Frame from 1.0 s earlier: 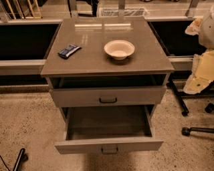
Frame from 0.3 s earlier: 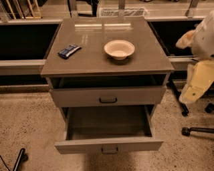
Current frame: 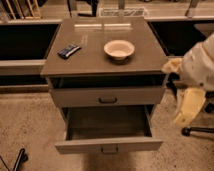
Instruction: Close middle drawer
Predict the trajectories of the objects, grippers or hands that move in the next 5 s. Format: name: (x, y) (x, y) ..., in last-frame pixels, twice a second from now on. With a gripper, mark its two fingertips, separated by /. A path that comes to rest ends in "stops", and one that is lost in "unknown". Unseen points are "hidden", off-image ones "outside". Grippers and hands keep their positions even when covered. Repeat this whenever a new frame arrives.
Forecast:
robot gripper: (163, 70)/(174, 126) (146, 101)/(158, 160) (134, 103)/(144, 156) (114, 115)/(121, 163) (110, 120)/(115, 164) (110, 126)/(114, 163) (111, 136)/(113, 158) (111, 146)/(112, 154) (111, 151)/(111, 154) stops

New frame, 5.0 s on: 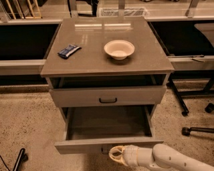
gray drawer with black handle: (109, 129) (109, 127) (109, 124) (109, 122) (109, 121) (109, 120) (109, 119) (109, 117) (108, 111) stops
robot gripper: (109, 152)/(109, 155) (112, 146)/(111, 161) (115, 140)/(112, 167) (115, 136)/(112, 170) (112, 138)/(108, 169) (111, 136)/(108, 162) (111, 134)/(108, 154) (112, 130)/(108, 151) (114, 122)/(107, 154) (109, 128)/(106, 144) (109, 127)/(105, 143)

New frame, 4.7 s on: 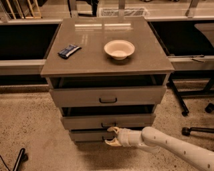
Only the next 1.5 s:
robot gripper: (108, 130)/(105, 141) (109, 126)/(105, 144) (111, 121)/(105, 147) (112, 118)/(105, 149)

